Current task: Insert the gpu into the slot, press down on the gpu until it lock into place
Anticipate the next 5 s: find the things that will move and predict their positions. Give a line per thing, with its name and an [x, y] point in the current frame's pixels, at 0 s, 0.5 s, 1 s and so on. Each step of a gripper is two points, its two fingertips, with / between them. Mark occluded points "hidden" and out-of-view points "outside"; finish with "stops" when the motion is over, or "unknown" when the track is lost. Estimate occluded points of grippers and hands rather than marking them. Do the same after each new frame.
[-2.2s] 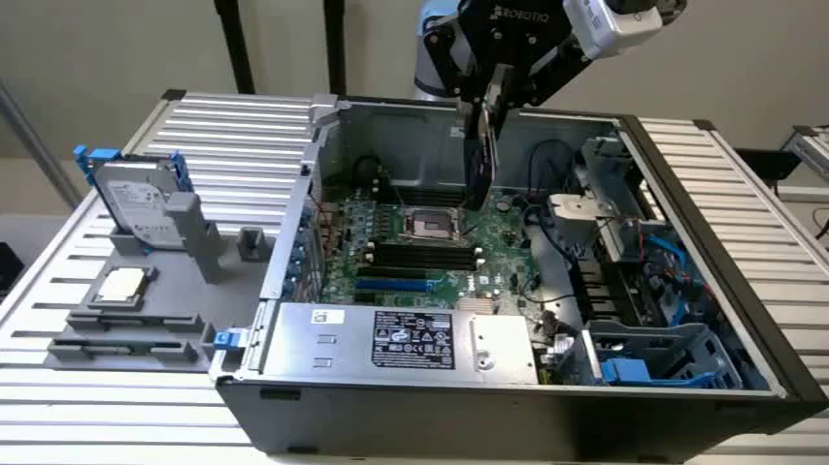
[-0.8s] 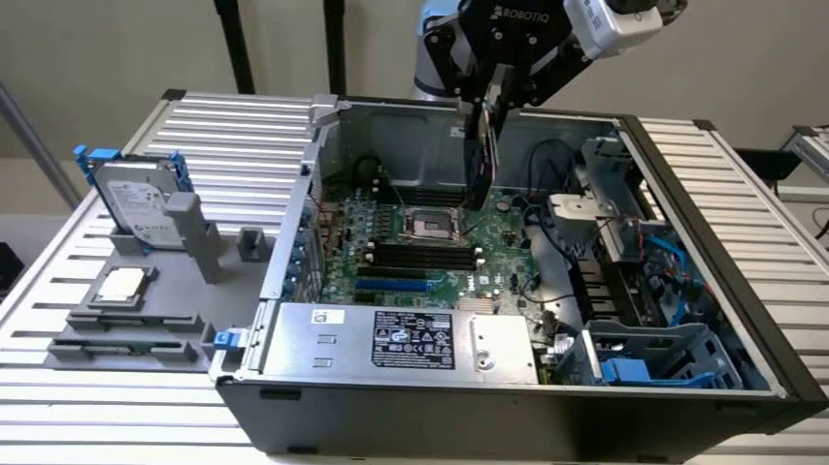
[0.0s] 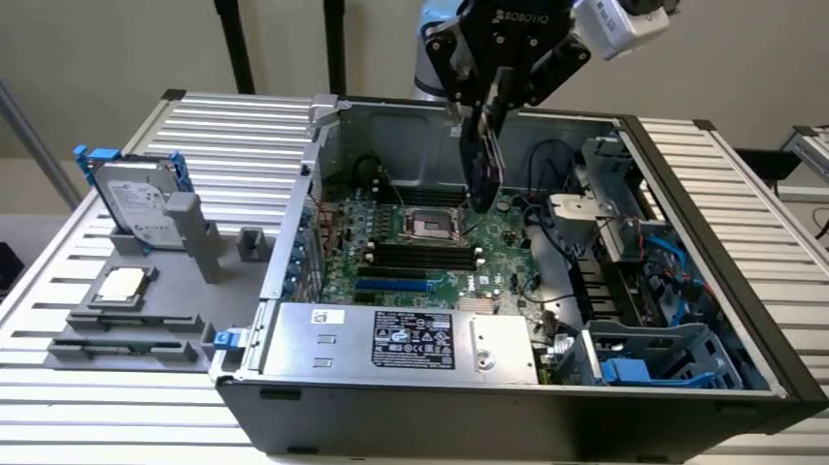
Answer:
graphics card with black heatsink: [481, 151] [478, 153] [476, 154] [473, 155] [470, 156] [468, 158] [466, 158] [464, 159] [463, 160] stops
gripper: [485, 130]/[469, 131] [484, 132]/[468, 133] [482, 134]/[466, 136] [480, 137]/[466, 140] [479, 140]/[465, 144] [477, 143]/[464, 147] [476, 146]/[464, 151] [475, 149]/[464, 155] [473, 152]/[464, 159] [472, 156]/[464, 163] [472, 159]/[465, 167]

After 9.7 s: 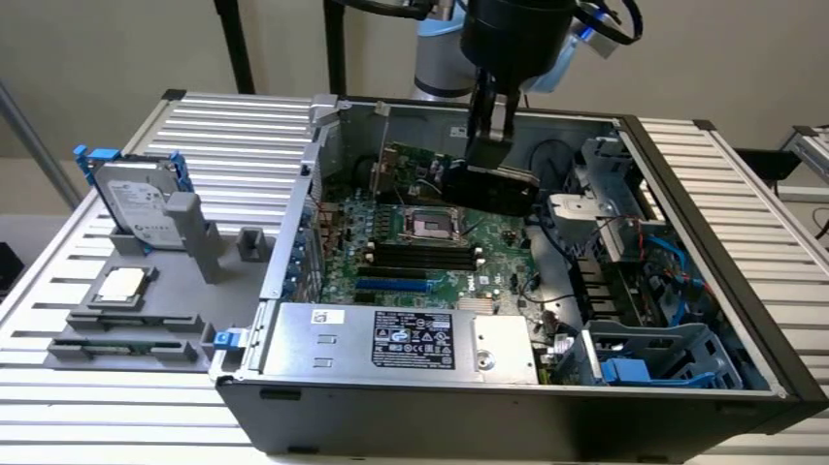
graphics card with black heatsink: [455, 174] [448, 180] [442, 185] [436, 190] [435, 191] [435, 191] [435, 191] [425, 195] [413, 201] [407, 212] [404, 219]
gripper: [471, 165]/[471, 176] [467, 170]/[468, 180] [460, 174]/[461, 185] [453, 178]/[453, 189] [452, 179]/[452, 190] [452, 179]/[452, 190] [452, 179]/[452, 190] [443, 181]/[443, 191] [431, 187]/[430, 198] [427, 199]/[426, 210] [422, 208]/[422, 220]

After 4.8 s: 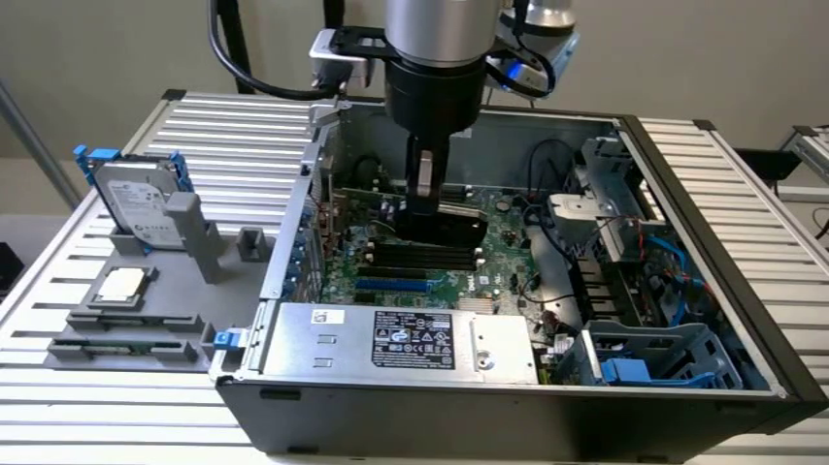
graphics card with black heatsink: [405, 217] [401, 223] [399, 227] [398, 228] [396, 230] [394, 232] [391, 236] [388, 239] [386, 242] stops
gripper: [425, 205]/[424, 217] [420, 212]/[420, 223] [419, 215]/[418, 227] [419, 216]/[418, 227] [418, 218]/[417, 229] [416, 220]/[415, 232] [412, 223]/[412, 235] [411, 227]/[410, 238] [408, 231]/[407, 242] stops

